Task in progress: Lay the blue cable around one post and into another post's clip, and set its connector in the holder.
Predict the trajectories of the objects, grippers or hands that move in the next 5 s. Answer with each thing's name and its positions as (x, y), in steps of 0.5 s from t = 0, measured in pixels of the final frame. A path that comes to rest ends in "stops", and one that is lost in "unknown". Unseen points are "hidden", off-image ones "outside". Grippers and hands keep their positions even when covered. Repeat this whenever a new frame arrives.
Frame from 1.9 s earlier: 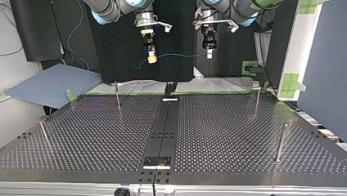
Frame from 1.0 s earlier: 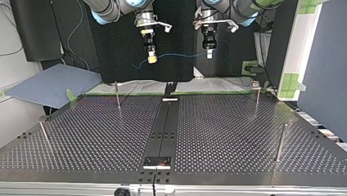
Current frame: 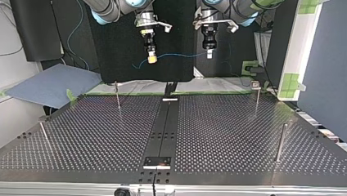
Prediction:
blue cable: (197, 55) (197, 55) (197, 55) (197, 55) (197, 55) (197, 54) (197, 53) (196, 52) (196, 52) (196, 58) (194, 68)
robot's left gripper: (209, 57) (209, 57) (209, 57) (209, 57) (209, 57) (209, 57) (209, 57) (210, 56) (211, 57) (216, 60) (217, 64)
robot's right gripper: (152, 59) (152, 59) (152, 59) (152, 59) (152, 59) (153, 59) (153, 59) (151, 53) (150, 54) (148, 65) (146, 78)

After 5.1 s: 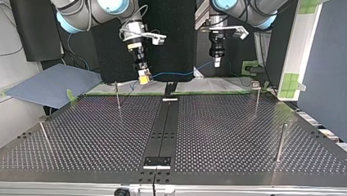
blue cable: (194, 70) (197, 72) (201, 73) (206, 75) (220, 82) (234, 90) (247, 97) (256, 107) (260, 113) (263, 120) (260, 126)
robot's left gripper: (217, 65) (216, 71) (227, 77) (245, 86) (274, 97) (295, 102) (300, 113) (313, 126) (323, 137) (325, 143) (322, 146)
robot's right gripper: (145, 79) (146, 77) (145, 71) (157, 74) (171, 79) (182, 87) (190, 95) (192, 100) (192, 102) (198, 112) (192, 121)

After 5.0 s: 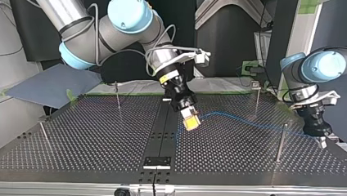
blue cable: (260, 126) (253, 129) (252, 130) (250, 131) (247, 131) (242, 128) (236, 125) (230, 124) (224, 122) (220, 118) (217, 113)
robot's left gripper: (322, 146) (311, 149) (306, 152) (299, 149) (295, 147) (294, 142) (288, 142) (289, 140) (284, 142) stops
robot's right gripper: (192, 121) (185, 125) (189, 127) (192, 125) (189, 123) (180, 115) (170, 107) (152, 106) (146, 99) (136, 91) (131, 80)

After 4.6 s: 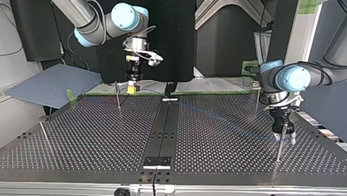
blue cable: (219, 117) (217, 112) (215, 102) (213, 95) (210, 100) (210, 107) (210, 110) (210, 113) (210, 112) (211, 111) (212, 110)
robot's left gripper: (286, 141) (284, 141) (285, 141) (283, 140) (280, 139) (279, 139) stops
robot's right gripper: (133, 89) (131, 76) (128, 61) (119, 46) (113, 44) (109, 55) (102, 57) (92, 64) (83, 66) (89, 66) (90, 72)

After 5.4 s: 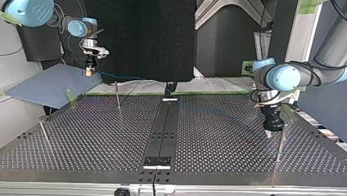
robot's left gripper: (276, 138) (276, 135) (275, 120) (276, 117) (292, 125) (311, 126) (301, 119) (310, 120) (298, 110) (295, 100) (292, 91)

